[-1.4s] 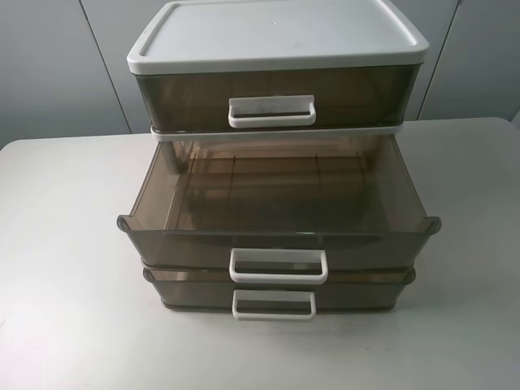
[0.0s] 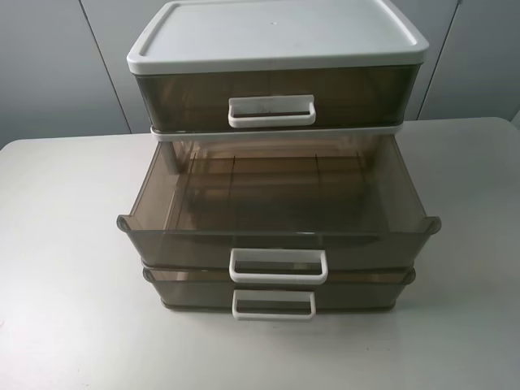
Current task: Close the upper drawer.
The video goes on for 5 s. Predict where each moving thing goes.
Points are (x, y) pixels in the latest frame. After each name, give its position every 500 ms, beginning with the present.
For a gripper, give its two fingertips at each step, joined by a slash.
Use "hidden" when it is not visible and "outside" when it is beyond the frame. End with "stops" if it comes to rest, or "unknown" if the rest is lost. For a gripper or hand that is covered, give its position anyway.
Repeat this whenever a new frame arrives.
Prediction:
translucent brown drawer with white handle: (279, 206) (279, 206) (279, 206) (278, 199) (278, 187) (278, 177) (277, 171) (277, 167) (276, 160) stops
black robot gripper: outside (292, 288)/(324, 174) (258, 344)/(284, 226) (242, 362)/(258, 252) (250, 330)/(255, 238) (260, 301)/(258, 221) (266, 279)/(264, 203) (267, 269)/(265, 195) (262, 247)/(261, 177) (254, 279)/(267, 172) (387, 189)/(379, 155)

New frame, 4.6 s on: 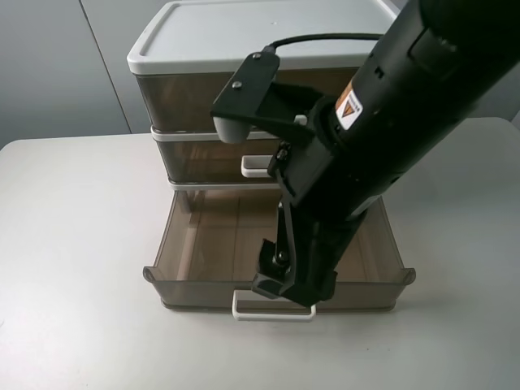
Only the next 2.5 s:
black robot gripper: (253, 288)/(269, 171) (414, 169)/(401, 152) outside outside outside outside

